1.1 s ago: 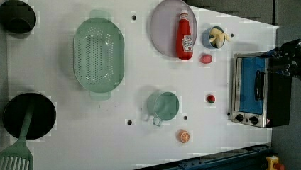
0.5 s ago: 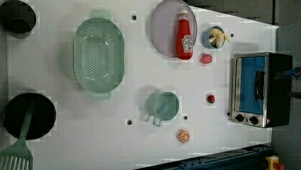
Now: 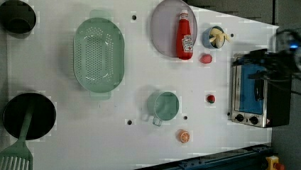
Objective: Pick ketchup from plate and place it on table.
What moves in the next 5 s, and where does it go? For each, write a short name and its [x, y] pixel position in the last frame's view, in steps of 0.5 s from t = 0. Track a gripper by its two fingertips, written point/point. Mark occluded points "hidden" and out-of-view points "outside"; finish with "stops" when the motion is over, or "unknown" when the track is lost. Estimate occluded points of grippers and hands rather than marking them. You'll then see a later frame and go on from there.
red ketchup bottle: [184, 37] [184, 37] [184, 37] [184, 37] [185, 36] [185, 35] [188, 35] [202, 41] [229, 48] [254, 56] [226, 77]
black robot gripper: [232, 64]/[248, 77] [201, 67]/[217, 73] [193, 53]/[209, 56] [184, 45]/[200, 47] [180, 45]/[196, 47] [176, 44]/[192, 47] [178, 44]/[193, 46] [191, 49]/[207, 51] [217, 55]/[233, 59] [240, 62]/[257, 67] [214, 82]/[228, 86]

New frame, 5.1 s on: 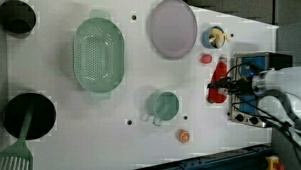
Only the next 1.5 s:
red ketchup bottle: [219, 82] [211, 83] [203, 85] [198, 85]
black robot gripper: [207, 86]/[221, 91] [208, 81]/[221, 87] [208, 76]/[222, 83] [208, 73]/[223, 81]

